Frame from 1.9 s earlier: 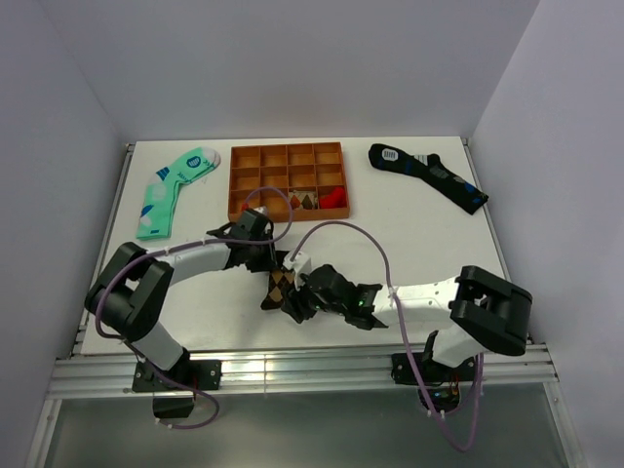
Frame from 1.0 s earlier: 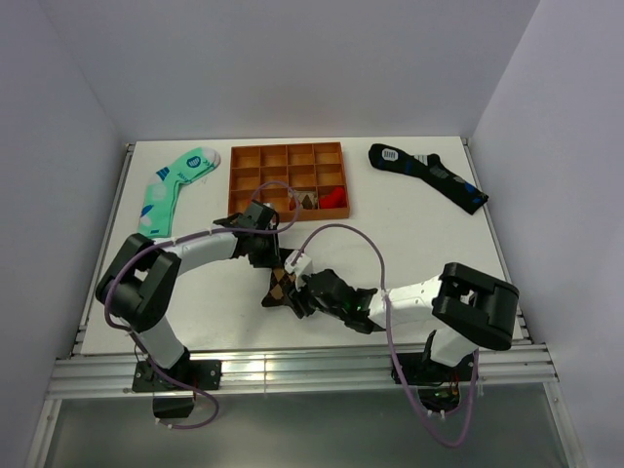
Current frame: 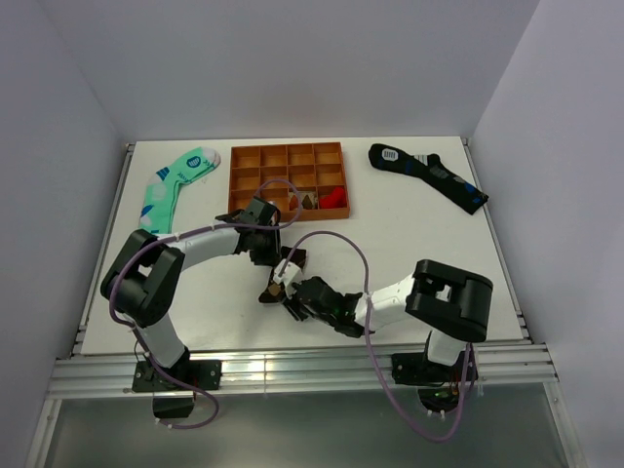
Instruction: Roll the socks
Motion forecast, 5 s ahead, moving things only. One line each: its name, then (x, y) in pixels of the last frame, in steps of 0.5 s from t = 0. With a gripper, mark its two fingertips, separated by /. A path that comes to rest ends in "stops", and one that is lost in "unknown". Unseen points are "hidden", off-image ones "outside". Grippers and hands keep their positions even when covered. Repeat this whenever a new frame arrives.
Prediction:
brown argyle sock: (283, 277) (281, 280) (280, 284) (286, 282) (293, 279) (296, 279) (299, 279) (300, 279) (303, 279) (307, 279) (311, 278)
robot's left gripper: (275, 264)/(283, 263) (276, 264)/(283, 263) (266, 268)/(276, 266) (262, 267)/(272, 266) (264, 282)/(275, 282) (269, 289)/(280, 290) (271, 293)/(283, 295) (278, 289)/(290, 292) (282, 287)/(294, 289) (286, 286)/(296, 288) (302, 285)/(302, 285)
robot's right gripper: (282, 301)/(288, 293) (285, 294)/(287, 292) (286, 301)/(287, 300) (294, 301)/(295, 300) (298, 299)/(299, 298) (299, 299)/(301, 299) (302, 299)/(303, 299) (302, 299)/(304, 299) (303, 300)/(304, 300) (305, 301)/(306, 300) (309, 299)/(313, 298)

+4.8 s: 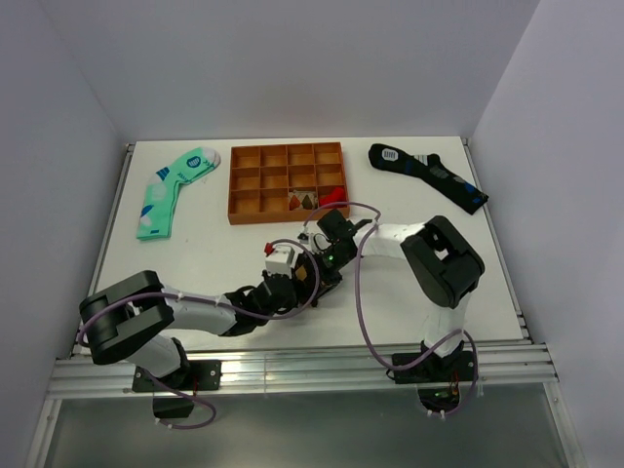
brown argyle sock: (310, 279) (312, 275) (316, 277) (324, 285) (322, 293) (320, 294) (318, 295) (316, 296) (314, 297) (316, 302) (318, 307)
robot's left gripper: (298, 286)/(300, 286) (304, 285)/(304, 285) (308, 287)/(308, 287) (313, 294)/(313, 294) (311, 301)/(311, 301) (310, 301)/(311, 301) (310, 301)/(311, 301) (310, 302)/(310, 302) (296, 303)/(306, 303) (284, 294)/(296, 294) (288, 293)/(299, 295)
robot's right gripper: (308, 300)/(310, 300) (311, 291)/(321, 289) (327, 281)/(335, 280) (318, 288)/(326, 284) (315, 301)/(322, 296) (313, 310)/(321, 304) (310, 313)/(318, 307) (310, 312)/(313, 310) (308, 314)/(310, 313) (309, 316)/(310, 316) (313, 324)/(314, 324)

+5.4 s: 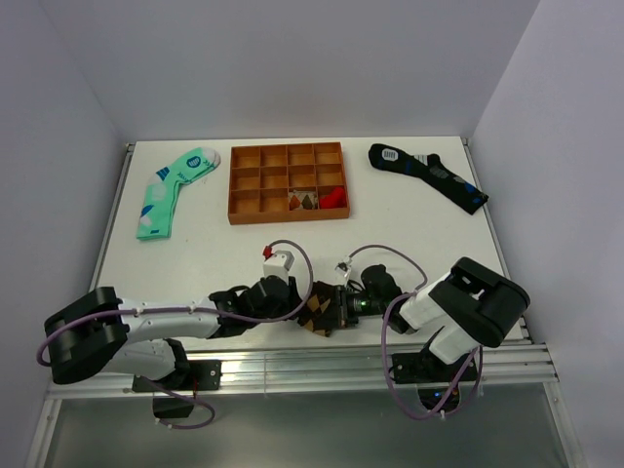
brown argyle sock: (320, 309) (323, 310) (324, 310) (324, 310) (323, 307) (327, 305) (329, 306) stops
robot's left gripper: (296, 301)/(303, 302) (304, 309)/(306, 309) (301, 312)/(302, 312) (295, 301)/(302, 302) (297, 301)/(305, 305) (304, 305)/(313, 312) (314, 308)/(324, 316) (315, 305)/(324, 313) (318, 308)/(327, 316) stops
robot's right gripper: (314, 326)/(316, 326) (316, 327)/(318, 327) (318, 326)/(319, 326) (318, 326)/(319, 327) (316, 324)/(318, 324) (320, 322)/(321, 323) (322, 323)/(323, 323) stops

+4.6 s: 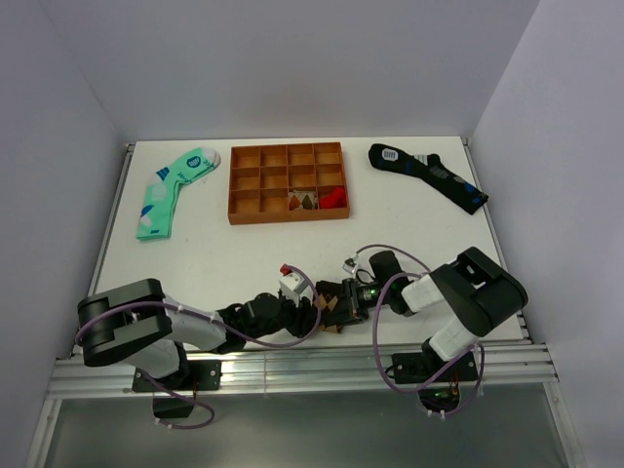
brown argyle sock: (332, 306) (333, 306) (334, 305) (335, 303) (334, 301) (331, 301) (323, 304) stops
robot's left gripper: (317, 312)/(325, 319) (319, 311)/(326, 317) (321, 309)/(327, 313) (327, 308)/(327, 308) (329, 307)/(329, 307) (326, 307)/(326, 307) (312, 308)/(312, 308) stops
robot's right gripper: (326, 322)/(327, 323) (327, 322)/(328, 323) (328, 322)/(329, 322) (328, 317)/(332, 319) (344, 290)/(352, 291) (341, 297)/(349, 297) (324, 305)/(332, 302) (318, 311)/(327, 306) (314, 319)/(325, 312) (314, 317)/(317, 315) (320, 315)/(322, 315)

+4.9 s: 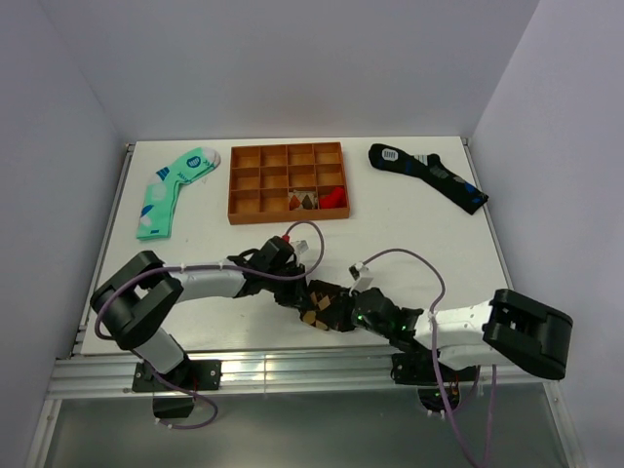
robot's left gripper: (310, 308)/(312, 308) (297, 299)/(305, 298) (291, 286)/(301, 287) (300, 291)/(310, 294) (308, 294)/(318, 299) (314, 301)/(323, 307) (315, 305)/(323, 311) (318, 308)/(325, 313) (324, 311)/(326, 312) stops
robot's right gripper: (319, 315)/(321, 315) (322, 314)/(324, 314) (322, 313)/(324, 313) (326, 314)/(327, 314) (328, 313)/(329, 314) (328, 313)/(330, 314) (328, 313)/(329, 314) (328, 313)/(330, 314) (329, 313)/(331, 314) (331, 313)/(335, 315) (339, 296)/(347, 297)

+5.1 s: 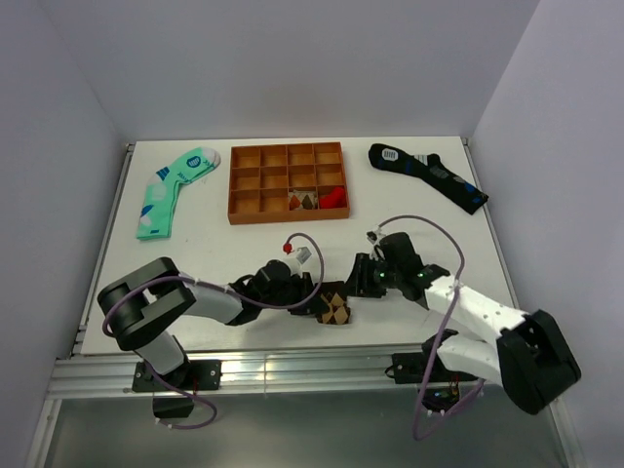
brown argyle sock: (332, 303) (329, 303) (326, 305) (321, 308) (318, 311) (316, 312) (315, 312) (317, 313) (318, 314) (319, 312) (320, 309)
robot's left gripper: (326, 309)/(327, 309) (322, 308)/(323, 308) (319, 310)/(320, 310) (312, 315)/(313, 315) (310, 316)/(312, 316) (309, 318)/(310, 318) (308, 319)/(309, 318) (308, 319)/(309, 319) (308, 320)/(310, 320) (307, 313)/(311, 311) (301, 295)/(307, 294)
robot's right gripper: (341, 292)/(349, 293) (342, 291)/(350, 290) (326, 309)/(336, 304) (320, 318)/(333, 311) (317, 323)/(331, 315) (312, 326)/(326, 316) (309, 332)/(323, 322) (311, 331)/(322, 324) (316, 326)/(323, 323) (318, 321)/(323, 320) (320, 316)/(325, 316)

